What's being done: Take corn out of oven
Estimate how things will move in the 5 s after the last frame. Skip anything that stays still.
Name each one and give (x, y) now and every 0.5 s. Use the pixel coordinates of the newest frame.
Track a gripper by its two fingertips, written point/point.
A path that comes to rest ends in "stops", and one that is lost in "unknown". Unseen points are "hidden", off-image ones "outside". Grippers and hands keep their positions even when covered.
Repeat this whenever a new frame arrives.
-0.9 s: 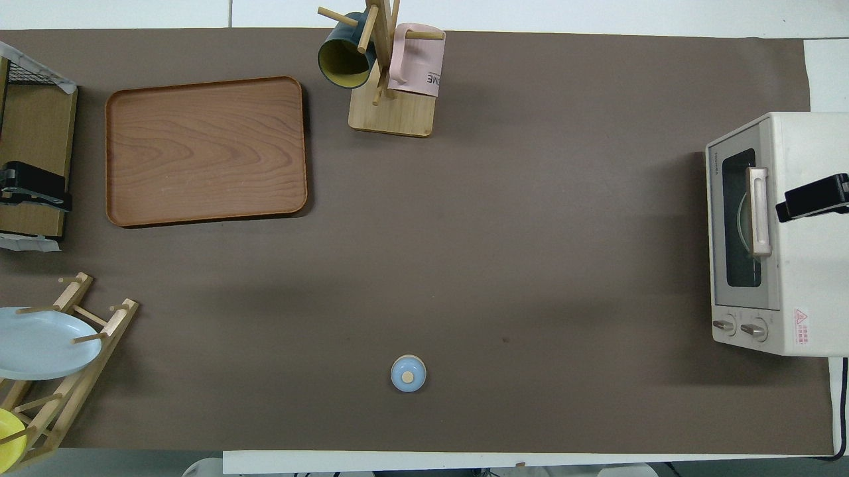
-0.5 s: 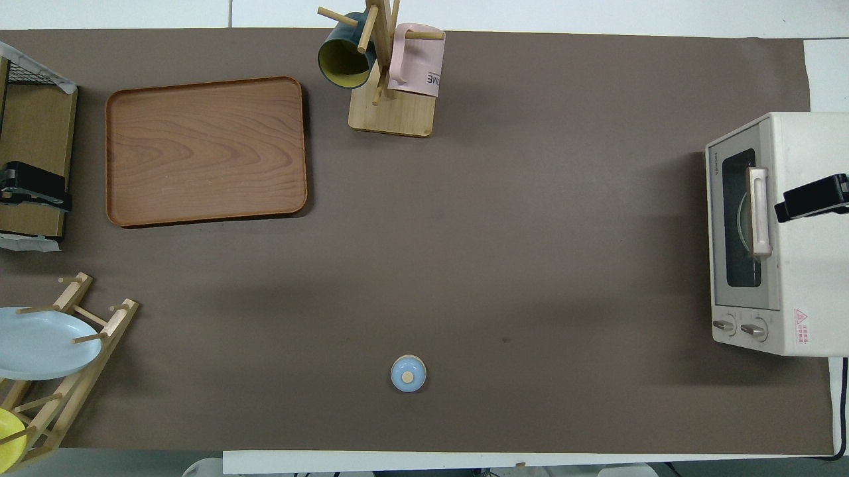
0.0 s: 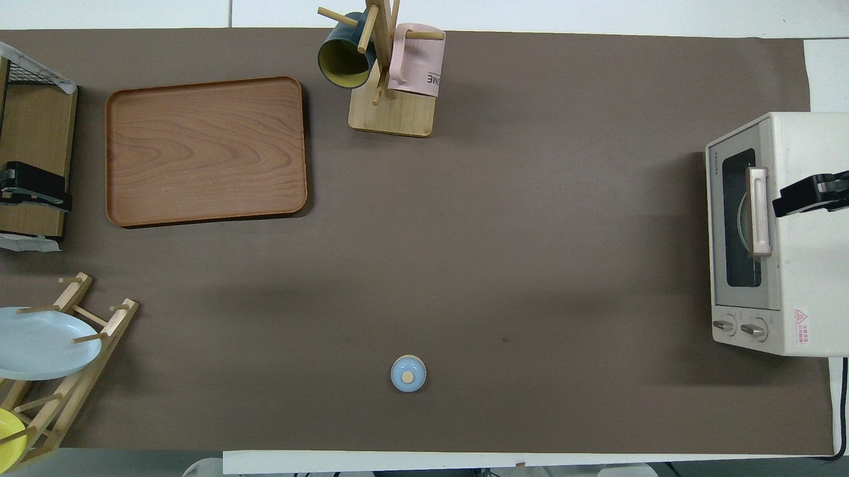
toaster oven door: (743, 216) (743, 216) (743, 216) (732, 217) (692, 221) (671, 224) stops
light green plate: hidden hidden hidden hidden (740, 225) (736, 225) (734, 225) (731, 225) (736, 220) (721, 207) (562, 228)
yellow corn cob: hidden hidden hidden hidden (743, 229) (736, 229) hidden hidden (722, 215) (709, 206) (564, 234)
robot's right gripper: (832, 203)/(779, 209) (764, 210)/(763, 211) (763, 212)/(763, 212) (746, 213)/(745, 214) (639, 204)/(638, 204) (614, 201)/(613, 201) (650, 210)/(623, 207) (696, 222)/(662, 219) (700, 227)/(673, 230) (676, 223)/(675, 223) (519, 222)/(518, 222)

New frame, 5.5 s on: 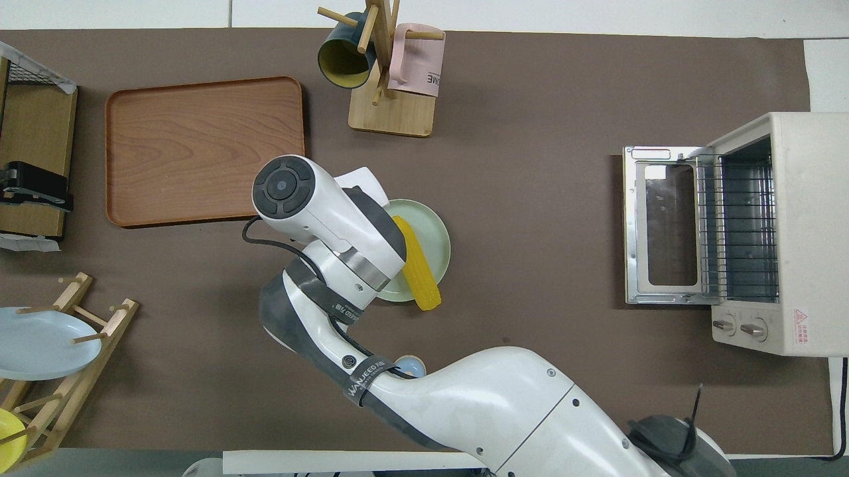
toaster oven door: (669, 225) (669, 225) (669, 225) (669, 225) (669, 225) (669, 225) (673, 224) (701, 220) (733, 217) (743, 216) (743, 216)
yellow corn cob: (415, 264) (395, 249) (395, 249) (389, 248) (276, 189) (215, 154) (209, 149) (200, 151) stops
robot's left gripper: (62, 201)/outside (130, 191)/(62, 206) (354, 217)/(305, 233) (399, 234)/(364, 245) (329, 181)/(305, 189) (208, 133)/(184, 137) (182, 146)/(129, 155) (72, 179)/outside (84, 179)/(10, 184) stops
robot's right gripper: (360, 241)/(359, 241) (348, 222)/(324, 214) (512, 190)/(509, 190) (592, 213)/(591, 213) (609, 219)/(608, 219) (619, 221)/(619, 221) (627, 217)/(627, 217) (689, 201)/(688, 201) (757, 203)/(743, 206) (825, 196)/(758, 204) outside/(779, 204)

